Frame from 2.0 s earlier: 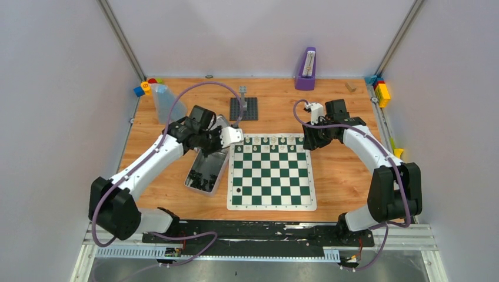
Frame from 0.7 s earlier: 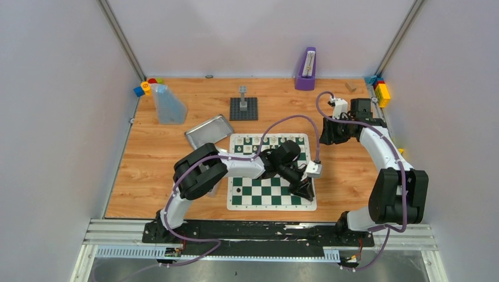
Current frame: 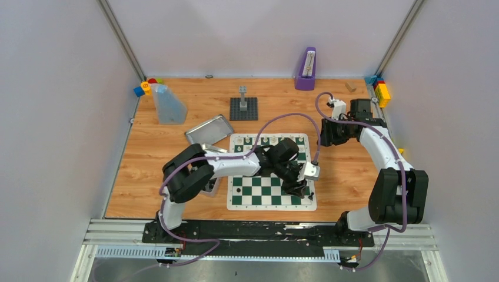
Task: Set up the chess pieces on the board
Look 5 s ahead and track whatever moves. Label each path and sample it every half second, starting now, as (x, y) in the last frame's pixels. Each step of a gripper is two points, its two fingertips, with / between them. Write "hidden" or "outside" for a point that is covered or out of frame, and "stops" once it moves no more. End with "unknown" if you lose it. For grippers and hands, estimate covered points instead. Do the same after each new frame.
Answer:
small black chess piece: (310, 196) (310, 196) (310, 196) (310, 196) hidden (327, 193) (321, 183) (315, 173) (323, 176) hidden hidden
robot's left gripper: (306, 192)/(304, 198) (271, 175)/(268, 188) (251, 168)/(249, 181) (245, 168)/(244, 181) (242, 164)/(241, 178) (240, 163)/(240, 177) (238, 163)/(238, 177) stops
robot's right gripper: (318, 143)/(325, 141) (309, 176)/(316, 170) (308, 191)/(312, 183) (308, 196)/(312, 188) (307, 200)/(309, 194) (310, 200)/(311, 196) (320, 191)/(327, 180) (317, 175)/(326, 165) (313, 172)/(319, 165) (324, 181)/(331, 174) (326, 187)/(331, 182)

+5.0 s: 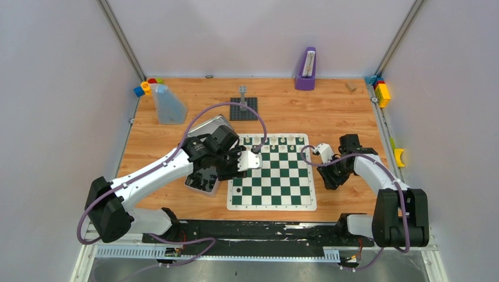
small black chess piece: hidden (327, 185) (316, 169) (304, 153) (299, 152) stops
robot's left gripper: (235, 164)/(235, 178) (235, 164)/(235, 178) (240, 163)/(241, 177) (275, 144)/(279, 158) (291, 141)/(295, 147) (296, 148)/(299, 152) (300, 149)/(302, 152) stops
robot's right gripper: (326, 187)/(331, 182) (329, 187)/(331, 185) (326, 183)/(329, 181) (305, 155)/(307, 153) (299, 155)/(300, 153) stops

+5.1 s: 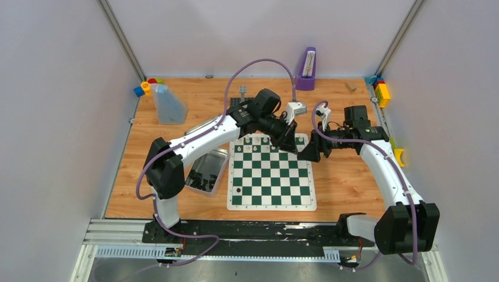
small black chess piece: (297, 153) (298, 161) (307, 186) (306, 197) stops
robot's left gripper: (298, 152)/(298, 153) (295, 160)/(296, 160) (309, 186)/(310, 187) (306, 196)/(306, 197) (307, 198)/(308, 199) (306, 198)/(307, 199) (305, 192)/(306, 202) (264, 158)/(267, 171) (205, 152)/(208, 164) (206, 162)/(206, 173) (211, 164)/(211, 172)
robot's right gripper: (298, 157)/(303, 151) (324, 141)/(333, 139) (346, 134)/(356, 138) (347, 133)/(357, 137) (347, 134)/(357, 137) (347, 134)/(356, 137) (347, 134)/(356, 137) (346, 134)/(355, 137) (345, 136)/(353, 139) (343, 139)/(350, 141) (342, 140)/(349, 141)

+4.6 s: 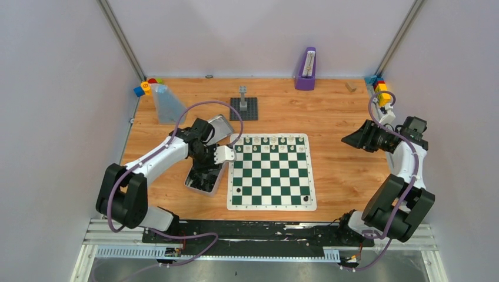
tall black chess piece: (206, 181) (206, 181) (206, 181) (206, 181) (206, 181) (206, 181) (209, 168) (234, 148) (248, 145) (253, 145) (253, 145)
robot's left gripper: (207, 163)/(207, 173) (213, 163)/(213, 171) (213, 166)/(211, 175) (212, 164)/(211, 172) (212, 170)/(210, 178) (212, 174)/(212, 177) (203, 168)/(203, 168) (227, 145)/(227, 145) (246, 148)/(246, 148) stops
robot's right gripper: (343, 139)/(350, 141) (342, 140)/(349, 142) (341, 141)/(347, 143) (341, 142)/(347, 144) (340, 143)/(346, 145) (340, 143)/(345, 146) (334, 139)/(340, 140) (295, 137)/(298, 133) (268, 144)/(269, 140) (257, 144)/(260, 141) (254, 144)/(256, 142)

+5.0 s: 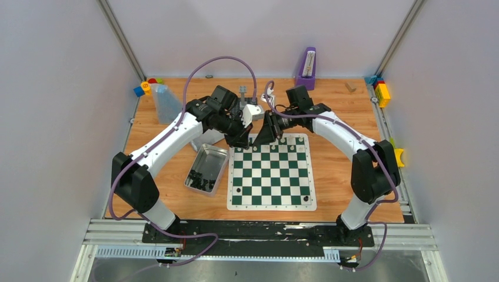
tall black chess piece: (253, 145) (253, 143) (260, 138) (267, 133) (270, 130) (270, 129) (271, 129) (271, 129) (271, 134) (273, 152) (276, 179)
robot's left gripper: (249, 147)/(249, 147) (248, 144)/(250, 148) (245, 118)/(252, 136) (262, 124)/(265, 131) (266, 125)/(267, 128) (267, 128)/(268, 130) (268, 128)/(269, 129) (269, 129)/(269, 130) (268, 132)/(269, 133) (271, 152)/(271, 152) (275, 174)/(275, 175)
robot's right gripper: (254, 144)/(255, 142) (255, 141)/(256, 140) (274, 130)/(274, 129) (273, 130)/(273, 129) (273, 129)/(273, 128) (274, 127)/(273, 127) (274, 127)/(274, 126) (274, 128)/(274, 128) (277, 127)/(277, 126) (316, 113)/(321, 112) (329, 122)/(336, 121)

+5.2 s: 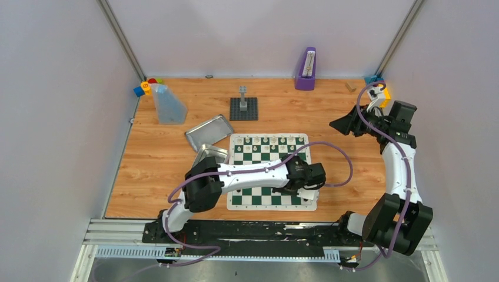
robot's left gripper: (273, 182)/(273, 183) (277, 192)/(277, 193) (277, 196)/(277, 197) (277, 198)/(277, 199) (278, 197)/(277, 200) (280, 192)/(276, 200) (283, 179)/(280, 191) (245, 157)/(247, 172) (199, 161)/(203, 170) (202, 164)/(203, 172) (203, 171)/(204, 178)

